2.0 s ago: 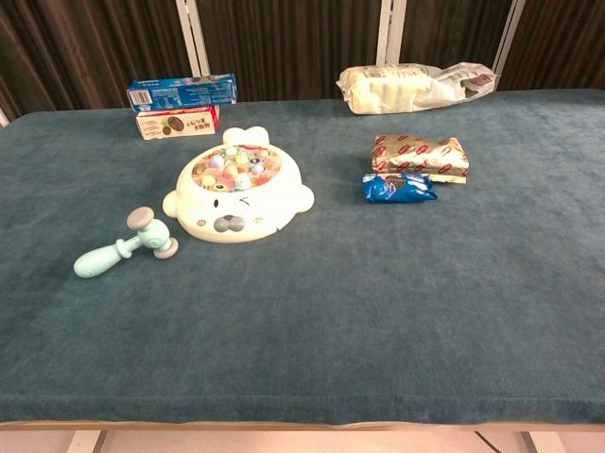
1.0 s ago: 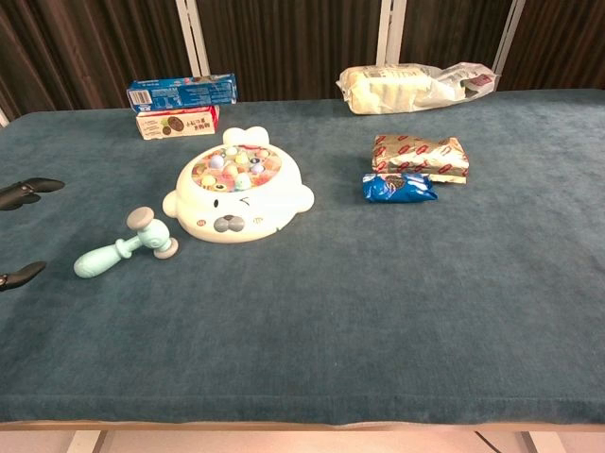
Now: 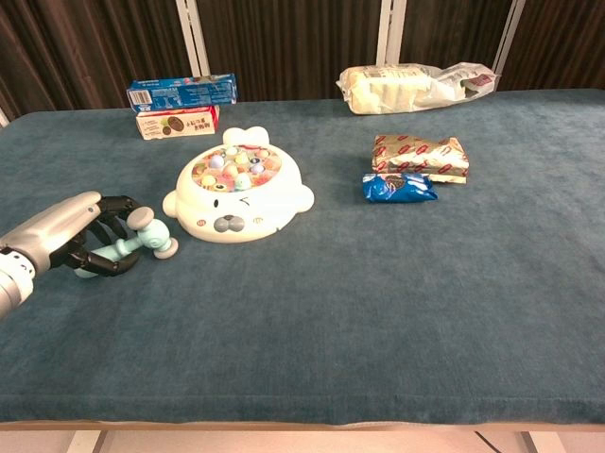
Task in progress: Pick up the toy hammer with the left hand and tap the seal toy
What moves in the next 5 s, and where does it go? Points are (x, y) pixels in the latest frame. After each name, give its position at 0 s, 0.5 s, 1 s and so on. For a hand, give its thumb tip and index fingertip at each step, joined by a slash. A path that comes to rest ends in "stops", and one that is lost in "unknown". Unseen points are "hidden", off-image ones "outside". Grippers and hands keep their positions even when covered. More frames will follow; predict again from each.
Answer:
mint green toy hammer: (129, 244) (130, 245) (128, 244) (125, 243) (121, 234) (118, 198) (138, 143) (183, 144) (201, 150) (203, 146) (195, 143)
left robot hand: (138, 253)/(144, 213) (139, 253)/(138, 222) (134, 253)/(135, 227) (132, 248)/(130, 231) (128, 239)/(127, 223) (126, 204)/(124, 186) (144, 150)/(139, 133) (188, 151)/(187, 134) (206, 155)/(207, 137) (209, 150)/(209, 134) (202, 147)/(202, 130)

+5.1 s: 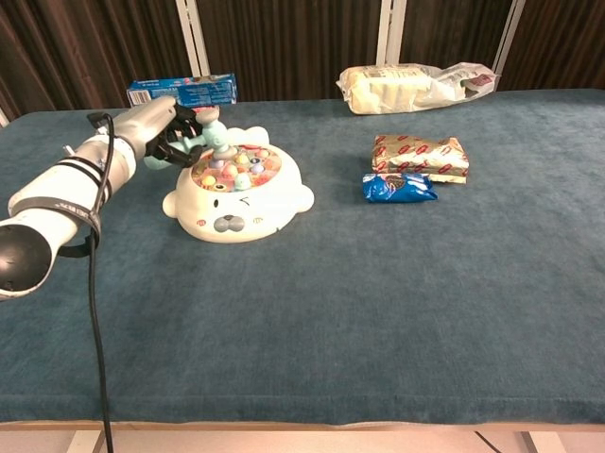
mint green toy hammer: (194, 143) (193, 137) (153, 170) (121, 208) (112, 226) stops
left robot hand: (200, 146)/(200, 129) (199, 141)/(200, 123) (158, 177)/(161, 158) (126, 217)/(131, 197) (117, 234)/(124, 213) (116, 240)/(126, 217) (116, 239)/(130, 214) (114, 238)/(136, 212) (112, 235)/(139, 208) (101, 222)/(129, 189) (75, 197)/(105, 153)

